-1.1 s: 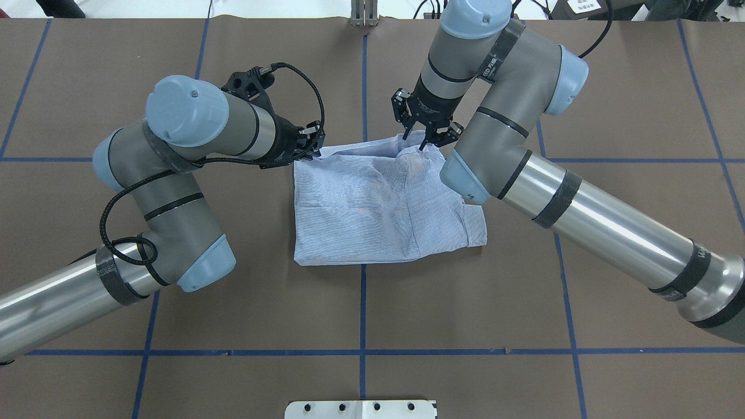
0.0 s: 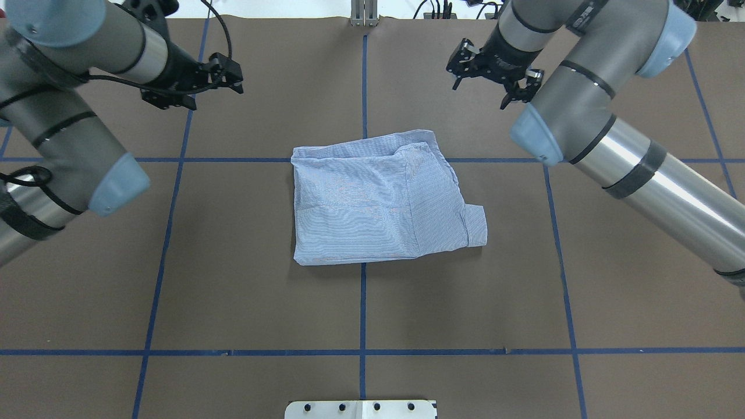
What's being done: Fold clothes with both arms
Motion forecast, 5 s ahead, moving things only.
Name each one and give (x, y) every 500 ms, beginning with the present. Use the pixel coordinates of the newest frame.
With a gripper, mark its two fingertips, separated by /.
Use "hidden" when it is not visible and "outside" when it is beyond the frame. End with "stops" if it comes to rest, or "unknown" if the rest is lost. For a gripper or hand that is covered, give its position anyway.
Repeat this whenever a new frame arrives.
robot's left gripper: (197, 105)/(239, 90) (61, 89)/(111, 86) outside outside outside outside outside outside outside stops
robot's right gripper: (458, 88)/(501, 106) (585, 91)/(632, 92) (728, 138)/outside outside outside outside outside outside outside stops

